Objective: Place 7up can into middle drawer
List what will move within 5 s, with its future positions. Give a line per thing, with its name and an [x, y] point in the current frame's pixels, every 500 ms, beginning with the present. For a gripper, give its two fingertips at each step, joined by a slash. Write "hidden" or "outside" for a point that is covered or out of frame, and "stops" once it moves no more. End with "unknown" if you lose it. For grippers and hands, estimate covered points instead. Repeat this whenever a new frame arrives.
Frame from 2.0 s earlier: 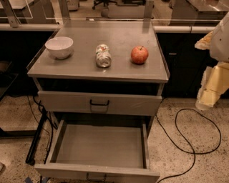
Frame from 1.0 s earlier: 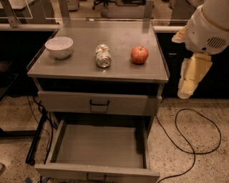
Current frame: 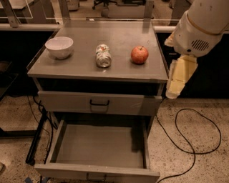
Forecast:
robot gripper with yellow fingers: [171, 96]/[166, 43] [160, 97]/[163, 47] [149, 97]/[161, 51] [139, 94]/[157, 52] [130, 84]/[152, 46] [126, 82]/[150, 46] [109, 72]/[140, 45] [106, 71]/[139, 46] [94, 68]/[135, 48] [89, 65]/[131, 47] [85, 64]/[128, 50]

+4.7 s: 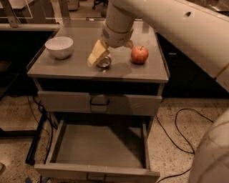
7up can: [103, 56] [103, 56] [103, 56] [103, 56] [103, 56] [103, 56] [103, 56] [103, 56] [104, 56] [104, 54] [104, 48]
robot gripper with yellow fingers: [89, 65]/[132, 47] [83, 64]/[126, 51] [79, 62]/[122, 51] [77, 60]/[120, 50] [82, 58]/[123, 50] [84, 56]/[124, 48] [86, 57]/[122, 50] [90, 59]/[117, 53] [95, 60]/[113, 55] [96, 58]/[113, 53] [97, 52]/[113, 48]

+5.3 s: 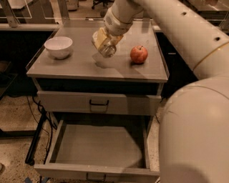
7up can: [104, 44] [104, 45] [103, 46] [104, 51] [104, 57] [104, 64] [102, 73] [98, 88] [97, 89] [95, 107] [93, 127]
robot gripper with yellow fingers: [98, 48]/[114, 44] [97, 49]/[113, 45] [97, 50]/[113, 46] [97, 56]/[113, 51] [97, 62]/[114, 57] [97, 69]/[114, 64] [94, 79]/[112, 73] [90, 95]/[107, 89] [89, 96]/[106, 90] [87, 113]/[104, 108] [84, 132]/[101, 128]

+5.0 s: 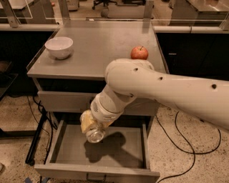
7up can: [93, 127] [93, 130] [93, 135] [94, 137] [94, 138] [95, 140] [97, 144] [98, 146] stops
robot gripper with yellow fingers: [84, 132]/[101, 128] [84, 135]/[101, 131] [84, 140]/[101, 137] [85, 141]/[102, 139] [86, 142]/[102, 140] [88, 144]/[103, 142] [89, 146]/[105, 146] [90, 147]/[106, 148] [90, 148]/[105, 150] stops

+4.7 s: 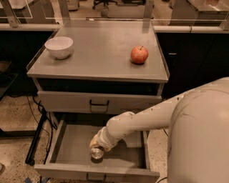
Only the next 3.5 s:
7up can: [98, 147] [98, 148] [98, 149] [98, 150] [97, 152] [97, 154] stops
robot gripper with yellow fingers: [91, 147]/[105, 150] [91, 148]/[105, 151] [91, 149]/[105, 152] [91, 150]/[104, 153] [90, 152]/[104, 155] [90, 154]/[103, 158] [89, 155]/[103, 159] [88, 154]/[104, 159]

